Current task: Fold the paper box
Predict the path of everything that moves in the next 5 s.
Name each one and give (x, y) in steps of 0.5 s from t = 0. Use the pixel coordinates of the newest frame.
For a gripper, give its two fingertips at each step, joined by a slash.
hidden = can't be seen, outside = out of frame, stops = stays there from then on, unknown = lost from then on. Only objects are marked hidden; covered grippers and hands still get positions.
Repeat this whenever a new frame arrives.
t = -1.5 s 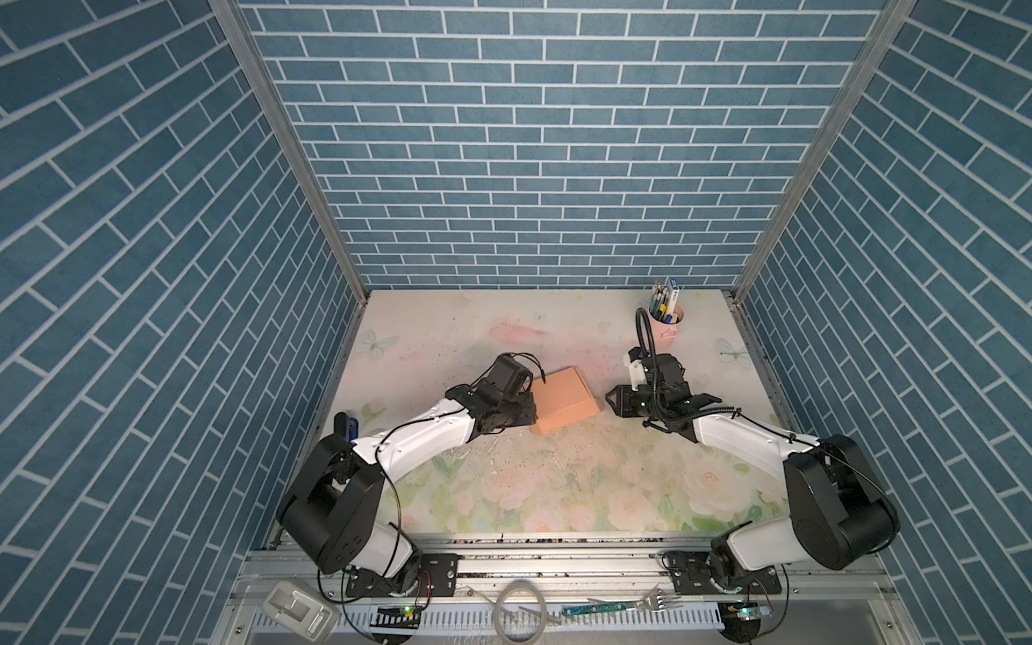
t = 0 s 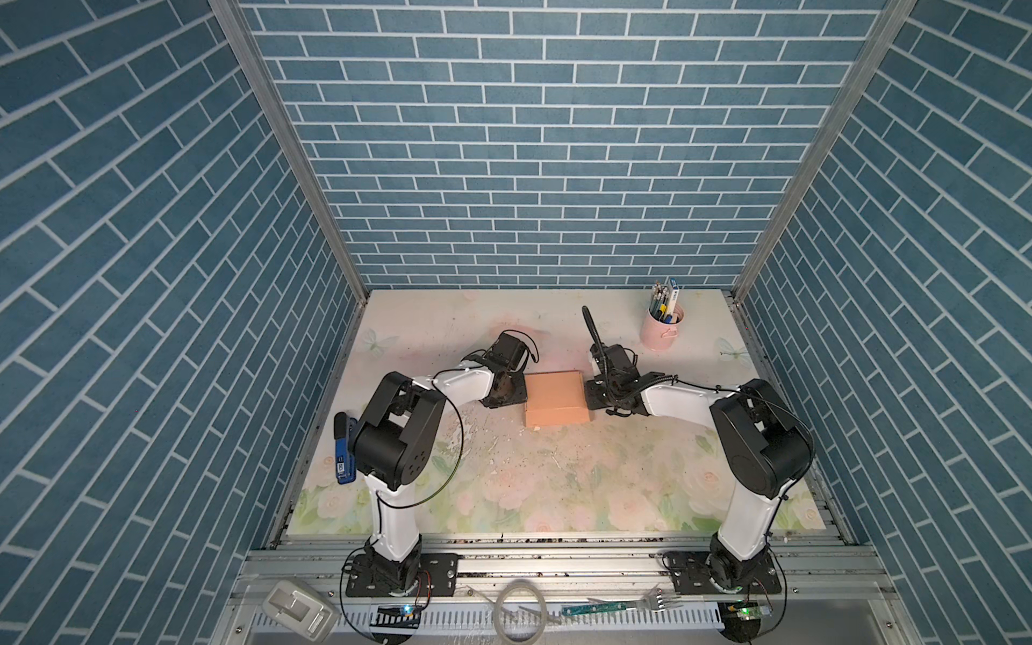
salmon paper box: (556, 398) (547, 406) (539, 414) stops
robot's left gripper: (505, 398)/(521, 395) (489, 412)/(506, 408) (479, 411)/(499, 407) (481, 433)/(502, 428) (490, 448)/(510, 443) (500, 445)/(519, 440) (508, 442)/(527, 438) stops
robot's right gripper: (584, 394)/(596, 392) (570, 404)/(582, 401) (584, 405)/(597, 403) (583, 419)/(596, 417) (571, 420)/(583, 419) (569, 429)/(580, 428) stops

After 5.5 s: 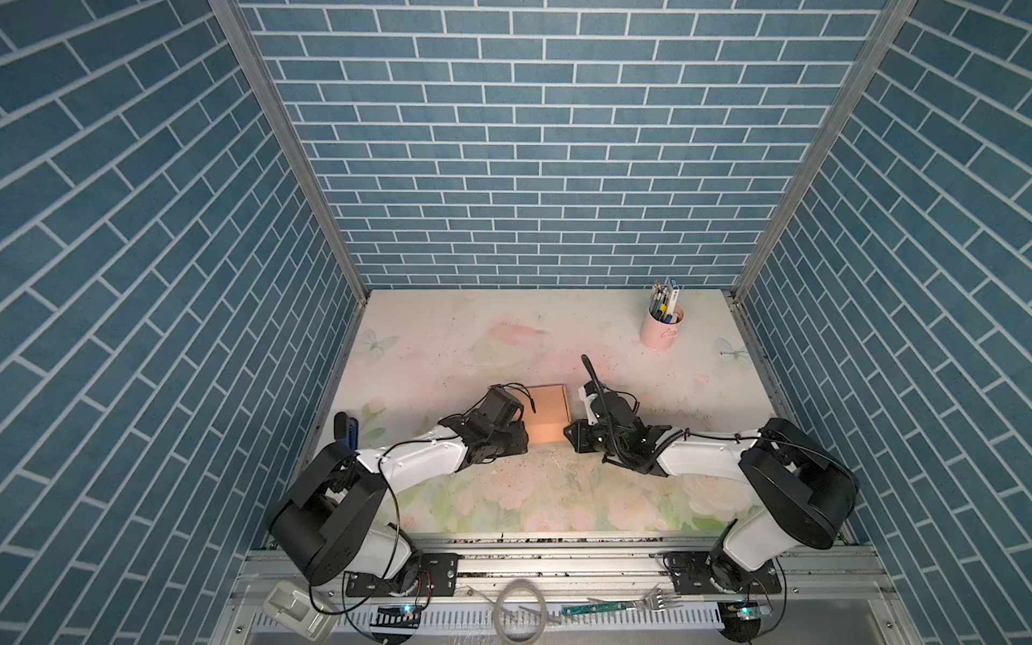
salmon paper box: (537, 414) (537, 414) (537, 410) (537, 406) (532, 403) (529, 398) (530, 394) (540, 393) stops
robot's left gripper: (509, 442)/(528, 439) (508, 443)/(527, 440) (505, 441)/(523, 437) (499, 434)/(518, 431) (471, 407)/(491, 402) (473, 387)/(492, 383) (484, 387)/(502, 384) (500, 390)/(517, 388) (504, 392)/(522, 390) (488, 401)/(510, 398) (467, 420)/(494, 414)
robot's right gripper: (565, 432)/(570, 431) (564, 429)/(570, 428) (570, 427)/(577, 427) (568, 416)/(574, 416) (569, 412)/(575, 412) (566, 399)/(572, 399) (564, 389)/(570, 389) (564, 387)/(570, 386) (563, 386)/(570, 386) (578, 395)/(589, 394) (595, 406)/(608, 406)

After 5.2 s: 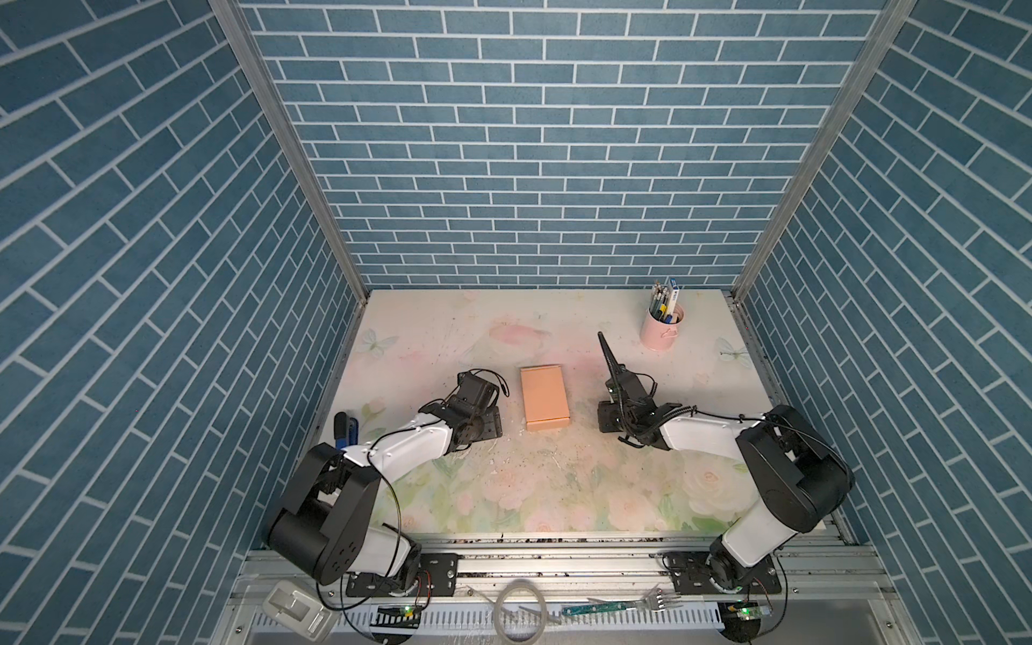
robot's left gripper: (467, 428)/(495, 423) (493, 429)/(520, 426) (499, 422)/(525, 418) (496, 420)/(521, 414) (469, 406)/(507, 399) (439, 358)/(486, 359) (395, 373)/(440, 370) (385, 393)/(425, 386) (386, 387)/(425, 380) (388, 384)/(426, 378) (401, 379)/(440, 377)
robot's right gripper: (599, 412)/(613, 411) (585, 411)/(598, 410) (565, 405)/(577, 405) (566, 404)/(578, 405) (584, 395)/(611, 394) (632, 357)/(675, 352) (704, 384)/(746, 395) (707, 388)/(746, 402) (703, 384)/(741, 397) (708, 385)/(747, 399) (698, 373)/(736, 383)

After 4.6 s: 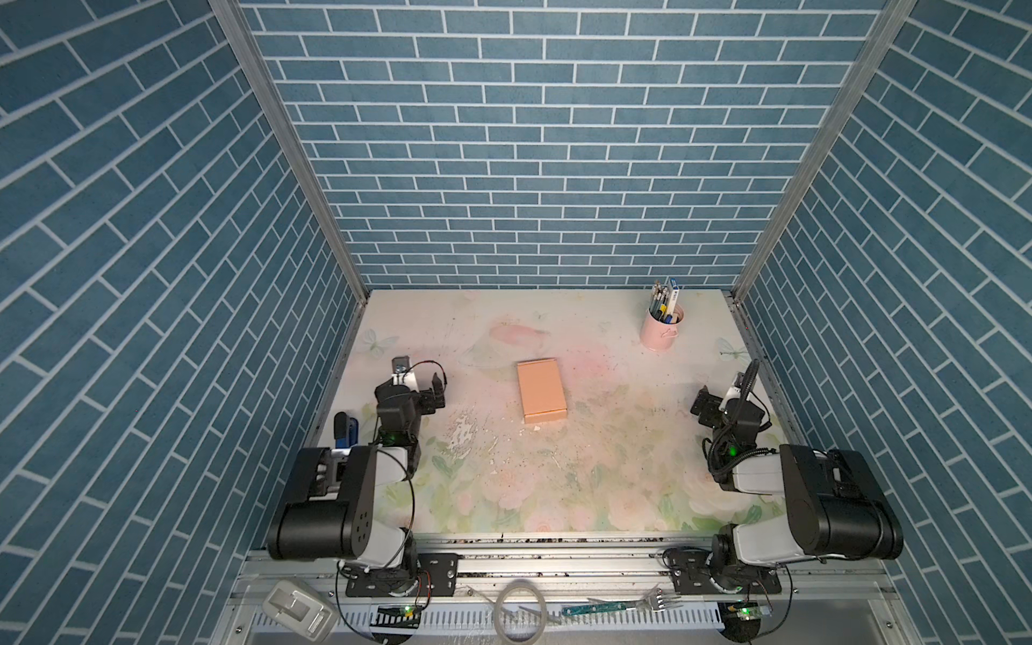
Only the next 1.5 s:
robot's right gripper: (706, 388)/(745, 401) (697, 369)/(735, 378) stops

